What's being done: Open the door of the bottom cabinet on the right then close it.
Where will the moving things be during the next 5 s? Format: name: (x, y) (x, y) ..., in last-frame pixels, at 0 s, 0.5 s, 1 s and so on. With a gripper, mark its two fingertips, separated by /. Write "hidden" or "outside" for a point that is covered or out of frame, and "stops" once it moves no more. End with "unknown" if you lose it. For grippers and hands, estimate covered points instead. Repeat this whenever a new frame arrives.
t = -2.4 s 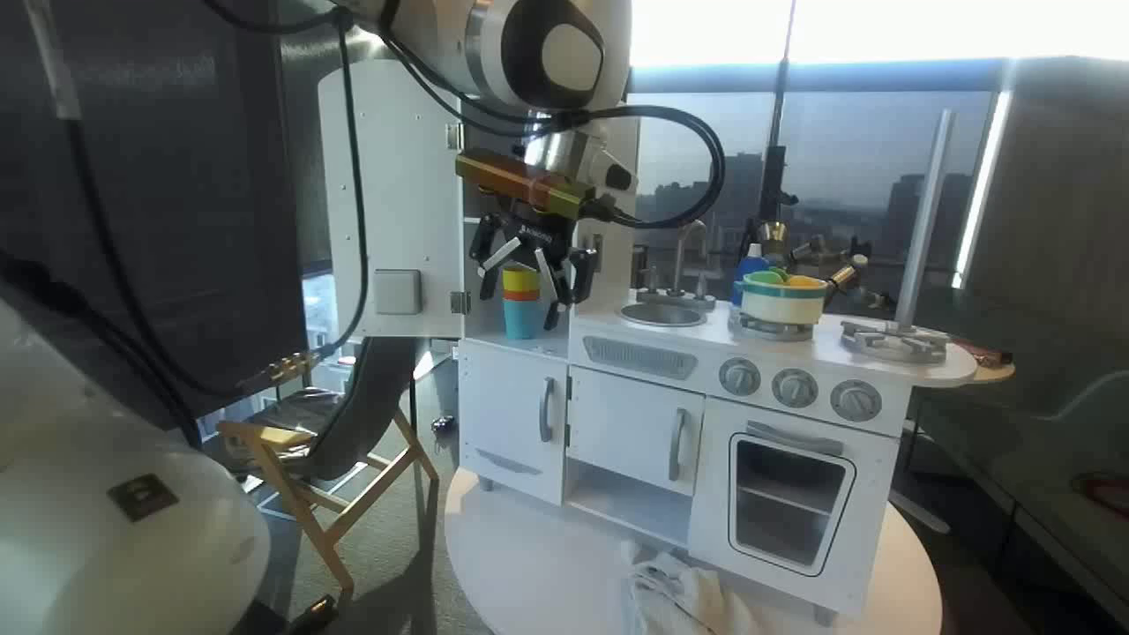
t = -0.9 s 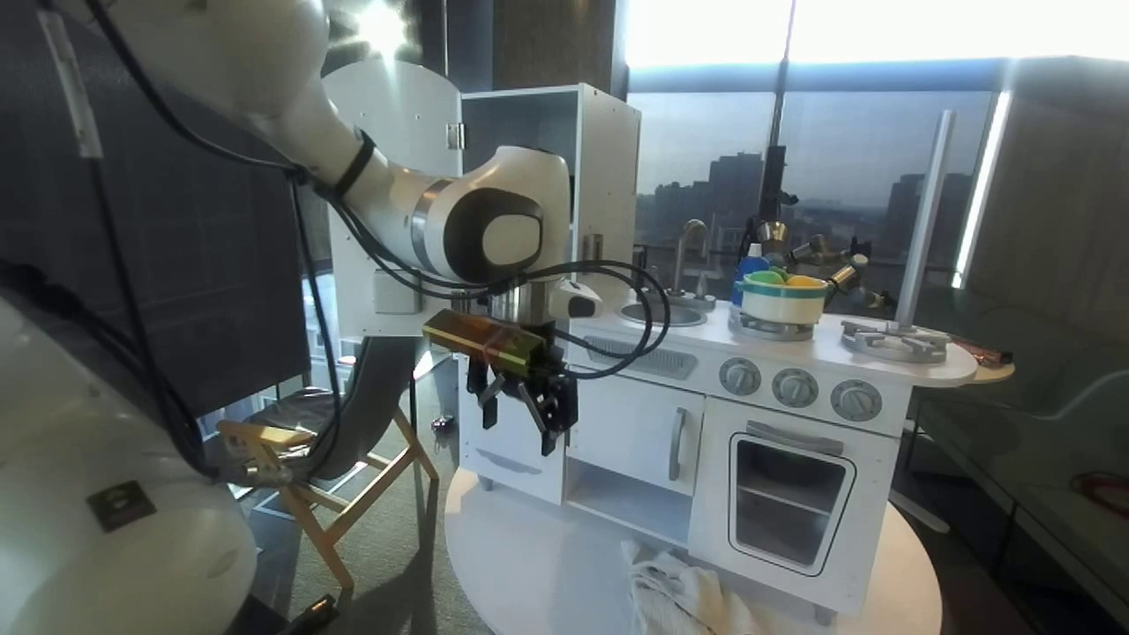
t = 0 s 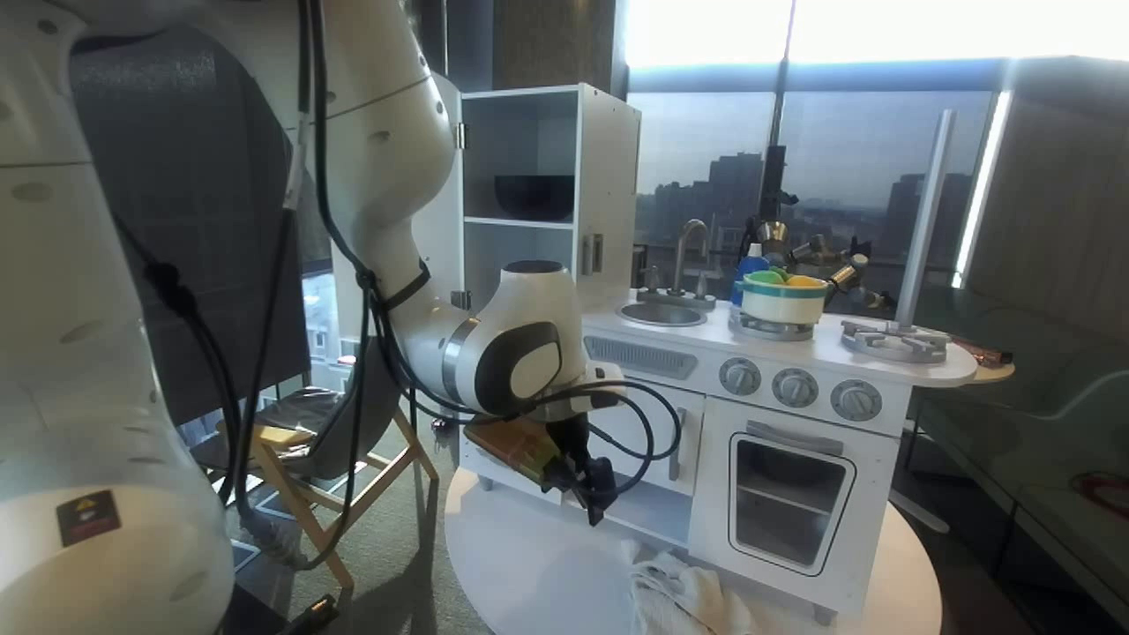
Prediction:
gripper: (594, 518)/(548, 489) (651, 493)/(606, 464) (657, 477)/(616, 447) (659, 471)/(616, 446) (689, 463)/(641, 444) (690, 457)/(657, 446) (678, 454)/(669, 452) (673, 458)/(664, 456) (667, 465)/(658, 462) (648, 476)/(639, 472) (647, 477)/(637, 473)

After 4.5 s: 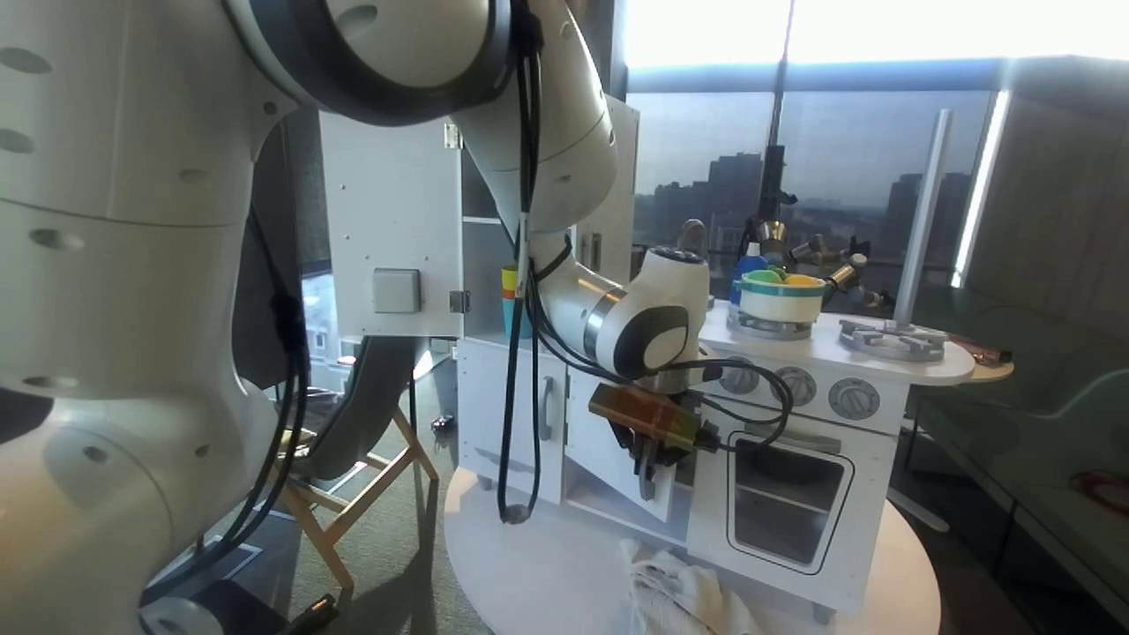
white cabinet door with gray handle: (619, 439) (618, 441) (611, 444) (609, 445) (612, 444) (612, 444) (601, 447) (597, 448) (601, 448) (606, 447) (596, 447)
gripper: (648, 476)/(639, 472) (646, 478)/(636, 474) (595, 477)/(555, 457) (659, 461)/(598, 448) (707, 413)/(643, 412) (709, 405)/(650, 403) (676, 418)/(618, 409) (641, 403)/(586, 387) (663, 416)/(607, 402) (682, 419)/(626, 402) (709, 429)/(656, 405)

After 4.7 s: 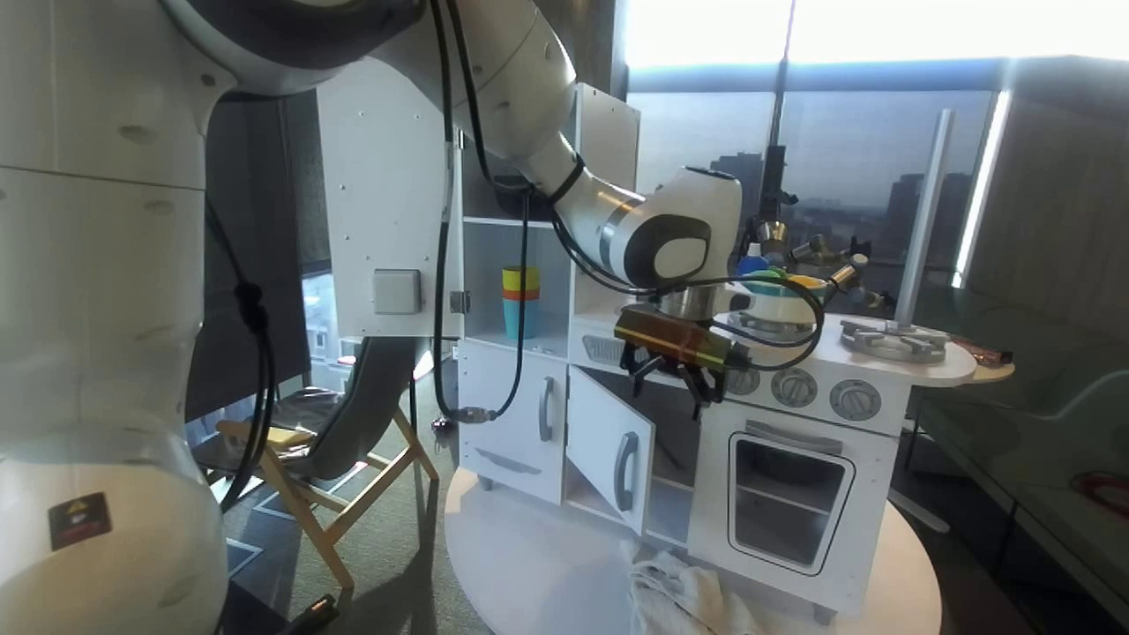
white cabinet door with gray handle: (609, 446) (585, 448) (562, 449) (544, 447) (531, 443) stops
gripper: (695, 418)/(640, 399) (693, 449)/(642, 423) (636, 451)/(590, 421) (598, 436)/(555, 404) (548, 432)/(506, 401) (573, 442)/(525, 415) (617, 416)/(564, 393) (644, 390)/(588, 373) (639, 382)/(584, 364) (585, 352)/(538, 327) (531, 347)/(488, 315)

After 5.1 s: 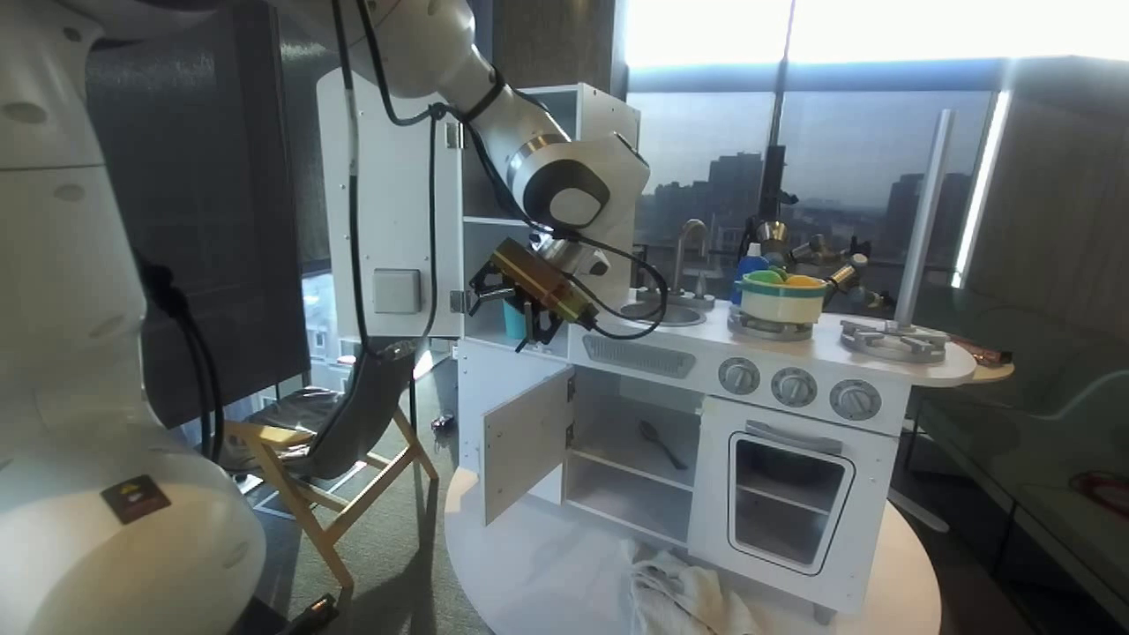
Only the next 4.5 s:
white cabinet door with gray handle: (526, 443) (526, 443) (528, 444) (538, 446) (568, 450) (598, 448) (613, 443) (625, 436) stops
gripper: (517, 351)/(474, 319) (452, 389)/(406, 361) (466, 424)/(414, 406) (495, 438)/(440, 429) (548, 443)/(492, 442) (590, 453)/(534, 450) (620, 450)/(569, 440) (648, 445)/(600, 431) (660, 446)/(615, 430) (663, 443)/(619, 426)

